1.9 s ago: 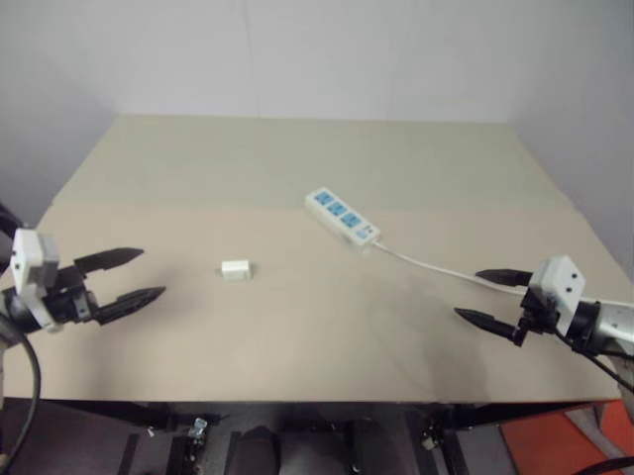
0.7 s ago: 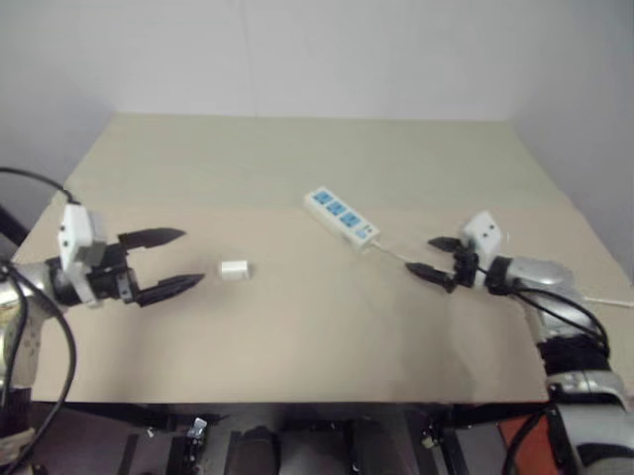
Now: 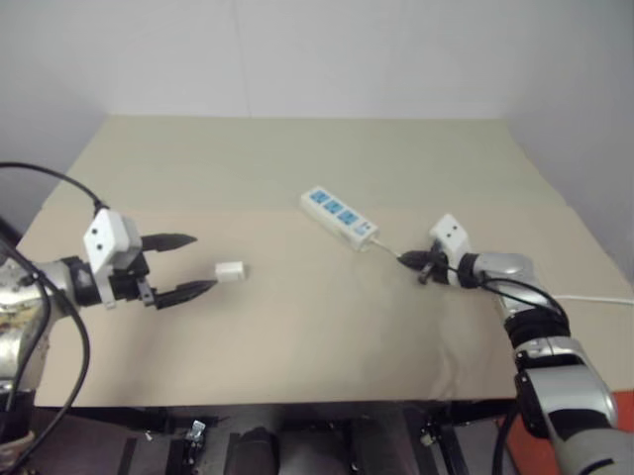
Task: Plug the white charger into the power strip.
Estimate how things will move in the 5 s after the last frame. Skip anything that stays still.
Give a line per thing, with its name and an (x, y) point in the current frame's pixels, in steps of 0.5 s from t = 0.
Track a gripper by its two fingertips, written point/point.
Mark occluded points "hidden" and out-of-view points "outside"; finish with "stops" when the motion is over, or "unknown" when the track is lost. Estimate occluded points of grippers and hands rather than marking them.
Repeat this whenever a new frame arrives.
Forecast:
white power strip with blue sockets: (340, 219) (340, 237) (341, 254) (341, 254) (340, 254) (337, 252) (326, 292) (307, 309) (300, 312) stops
left gripper: (197, 238)/(218, 282) (201, 235)/(221, 279) (205, 232)/(224, 275) (212, 230)/(229, 273) (212, 230)/(230, 273) (212, 232)/(229, 275) (226, 183)/(244, 231) (241, 214)/(245, 255) (244, 243)/(243, 277) (242, 255)/(238, 286) (238, 263)/(237, 283)
right gripper: (400, 256)/(396, 259) (400, 261)/(385, 275) (399, 266)/(374, 291) (376, 263)/(347, 281) (367, 261)/(337, 276) (363, 259)/(335, 272) (359, 285)/(344, 314) (344, 295)/(332, 330) (337, 300)/(325, 334) stops

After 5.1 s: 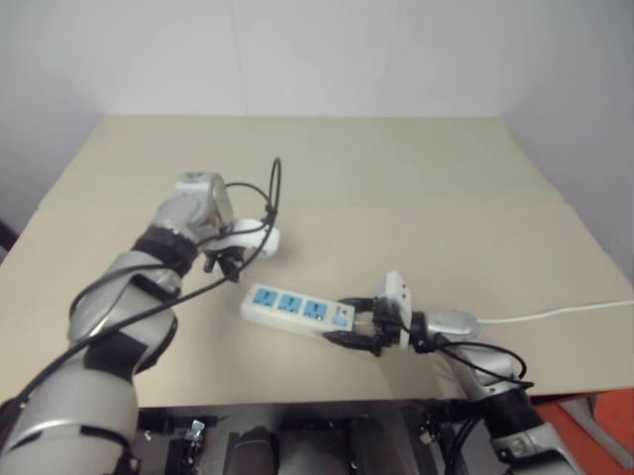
white charger: (228, 272) (279, 216) (289, 240) (299, 262) (308, 285) (306, 296) (310, 312) (314, 308) (317, 306) (315, 313) (314, 317)
left gripper: (238, 265)/(237, 282) (288, 202)/(295, 221) (294, 223)/(303, 237) (306, 245)/(313, 260) (315, 267)/(321, 283) (314, 278)/(319, 295) (319, 298)/(322, 316) (323, 294)/(327, 311) (327, 292)/(331, 309) (324, 298)/(327, 317) (325, 305)/(326, 324)

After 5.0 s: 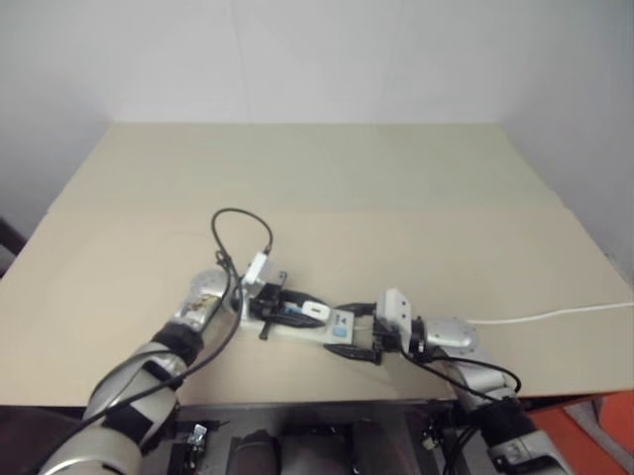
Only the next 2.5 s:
white charger: (314, 317) (313, 320) (313, 321) (313, 322) (319, 319) (327, 314)
left gripper: (325, 305)/(326, 324) (318, 303)/(317, 326) (311, 300)/(309, 326) (305, 293)/(299, 335) (239, 246)/(241, 284) (171, 277)/(178, 319)
right gripper: (333, 308)/(323, 346) (333, 310)/(322, 348) (333, 311)/(322, 349) (333, 312)/(323, 349) (351, 307)/(343, 347) (429, 295)/(426, 342)

